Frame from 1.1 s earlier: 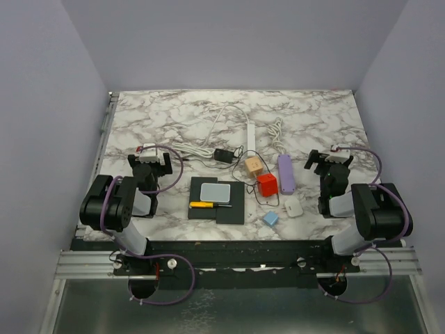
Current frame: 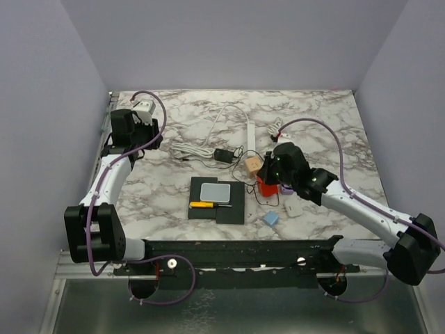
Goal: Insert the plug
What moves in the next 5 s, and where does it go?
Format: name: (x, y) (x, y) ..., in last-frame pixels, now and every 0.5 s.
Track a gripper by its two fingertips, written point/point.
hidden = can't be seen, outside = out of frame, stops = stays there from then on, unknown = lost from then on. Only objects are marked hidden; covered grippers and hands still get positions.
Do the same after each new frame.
black rectangular pad: (203, 198) (193, 197) (183, 197) (173, 196) (163, 195) (154, 195) (144, 194) (134, 194) (126, 193) stops
black rectangular pad: (230, 202) (220, 202) (209, 202) (198, 202) (188, 202) (177, 202) (167, 202) (156, 202) (147, 202) stops
flat light grey box: (215, 193) (205, 192) (194, 192) (184, 192) (174, 191) (164, 191) (153, 191) (143, 190) (135, 190) stops
yellow screwdriver: (210, 205) (199, 204) (189, 204) (178, 203) (168, 203) (157, 202) (146, 202) (136, 201) (127, 201) hidden hidden
robot's left gripper: (156, 136)/(162, 137) (164, 154)/(165, 154) (162, 150)/(165, 151) (162, 150)/(165, 151) (162, 147)/(165, 149) (161, 147)/(164, 148) (158, 150)/(164, 152) (144, 143)/(167, 150) (137, 142)/(160, 149) (150, 161)/(169, 172) (159, 177)/(173, 193)
robot's right gripper: (260, 172)/(260, 172) (253, 199)/(253, 199) (266, 189)/(266, 189) (250, 206)/(250, 206) (239, 205)/(239, 205) (221, 196)/(221, 196) (193, 202)/(193, 202) (172, 205)/(172, 205) (164, 205)/(164, 205) (206, 200)/(211, 195) (244, 178)/(256, 174)

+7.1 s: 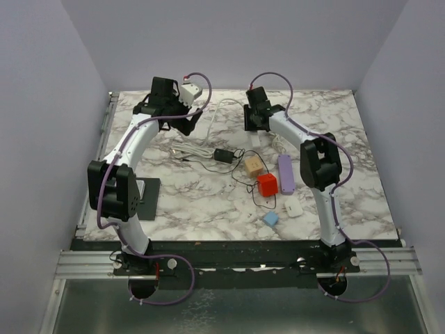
white power strip: (254, 131) (250, 103) (252, 77) (239, 105) (226, 127) (220, 130) (213, 134) (203, 128) (181, 118) (168, 112) (166, 111)
black power adapter: (223, 156) (223, 156) (223, 156) (221, 162) (219, 169) (219, 169) (219, 169) (219, 169) (219, 169) (219, 169) hidden
robot's left gripper: (176, 115)/(194, 129) (171, 102)/(192, 116) (169, 92)/(192, 105) (159, 73)/(185, 87) (181, 110)/(197, 134) (193, 109)/(205, 138) (202, 119)/(207, 134) (201, 118)/(204, 126) (178, 97)/(184, 105) (171, 99)/(177, 107) (167, 98)/(173, 106)
robot's right gripper: (247, 128)/(254, 128) (240, 89)/(247, 88) (237, 69)/(244, 66) (230, 112)/(234, 104) (215, 131)/(216, 121) (209, 133)/(209, 124) (201, 137)/(200, 128) (205, 148)/(208, 121) (216, 178)/(222, 153) (203, 198)/(206, 180) (197, 181)/(197, 181)

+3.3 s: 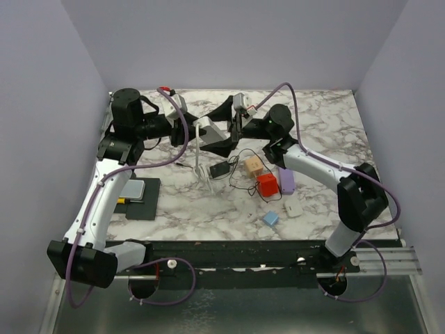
white power strip: (211, 131) (188, 121) (169, 113) (166, 112) (167, 104) (172, 138) (197, 186) (199, 201) (190, 201) (182, 207) (184, 209)
robot's left gripper: (203, 122)/(206, 129) (182, 96)/(188, 104) (172, 99)/(178, 107) (168, 99)/(174, 106) (163, 93)/(169, 101) (168, 123)/(173, 131) (203, 180)/(203, 188) (208, 191)/(208, 198) (205, 202)/(202, 213) (206, 205)/(201, 230) (194, 203)/(184, 227)
robot's right gripper: (201, 147)/(200, 119) (220, 166)/(227, 140) (207, 199)/(210, 179) (197, 188)/(198, 182) (197, 166)/(197, 166) (241, 165)/(242, 165) (254, 179)/(254, 178) (254, 172)/(254, 171) (251, 168)/(251, 168) (247, 166)/(247, 166) (239, 158)/(240, 158)

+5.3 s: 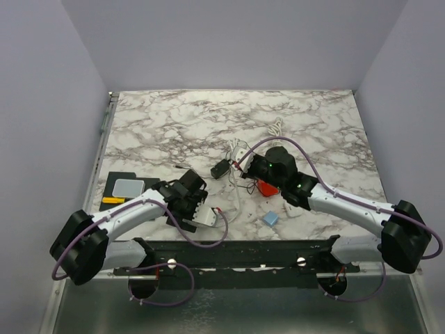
purple power strip: hidden (286, 174) (286, 174) (286, 174) hidden hidden (286, 174) (286, 168) (288, 156) (292, 143) (295, 134)
robot's left gripper: (189, 198)/(180, 221) (197, 207)/(195, 218) (196, 212)/(196, 223) (195, 209)/(194, 223) (195, 206)/(195, 225) (196, 206)/(198, 221) (194, 198)/(200, 222) (206, 165)/(218, 189) (237, 143)/(251, 166) (271, 139)/(284, 156) (277, 143)/(291, 151)
robot's right gripper: (238, 158)/(238, 158) (249, 153)/(249, 152) (239, 176)/(239, 175) (227, 194)/(227, 191) (219, 189)/(226, 168) (269, 129)/(293, 126) (277, 155)/(298, 155) (278, 159)/(289, 160) (286, 135)/(295, 138) (298, 124)/(300, 128) (304, 117)/(303, 121)

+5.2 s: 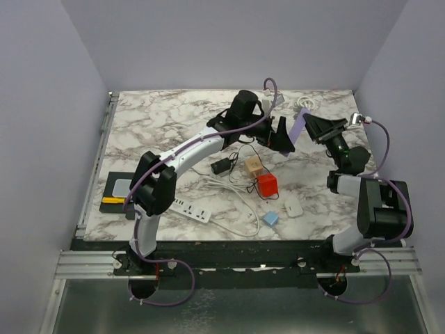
purple power strip: (296, 131) (298, 126) (297, 121) (289, 134) (295, 159) (295, 162) (295, 165) (295, 167) stops
red cube socket: (267, 184) (267, 184) (267, 184) (267, 184) (267, 185) (266, 186) (265, 188) (264, 192) stops
robot's left gripper: (281, 143)/(294, 149) (293, 144)/(297, 145) (283, 133)/(289, 140) (271, 129)/(278, 137) (287, 155)/(291, 165) (298, 164)/(298, 175) (291, 163)/(292, 173) (279, 161)/(282, 181) (270, 119)/(278, 141) (196, 115)/(213, 129) (187, 128)/(203, 145)
robot's right gripper: (305, 114)/(303, 117) (306, 109)/(304, 111) (299, 107)/(303, 110) (308, 134)/(324, 149) (332, 127)/(351, 145) (332, 139)/(350, 155) (321, 146)/(335, 159) (323, 147)/(337, 160) (294, 146)/(311, 155) (251, 161)/(272, 160) (246, 163)/(264, 159)

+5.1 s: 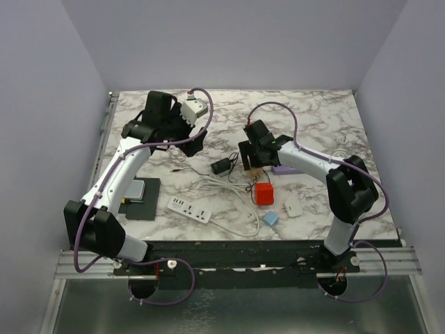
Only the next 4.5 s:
beige cube socket: (253, 166) (252, 168) (245, 157) (237, 144) (230, 143) (224, 143) (217, 144) (213, 157) (215, 159) (220, 172)
robot's left gripper: (186, 130)/(202, 148) (185, 132)/(201, 150) (187, 134)/(202, 153) (195, 134)/(206, 157) (210, 134)/(216, 163) (214, 133)/(219, 163) (212, 140)/(214, 158) (210, 149)/(208, 164) (212, 152)/(208, 165) (219, 166)/(214, 176)
robot's right gripper: (246, 166)/(262, 162) (243, 171)/(259, 166) (246, 170)/(259, 166) (235, 150)/(248, 144) (219, 149)/(228, 143) (212, 150)/(220, 144) (213, 155)/(224, 145) (220, 162)/(232, 148) (223, 171)/(232, 153) (230, 182)/(228, 154)

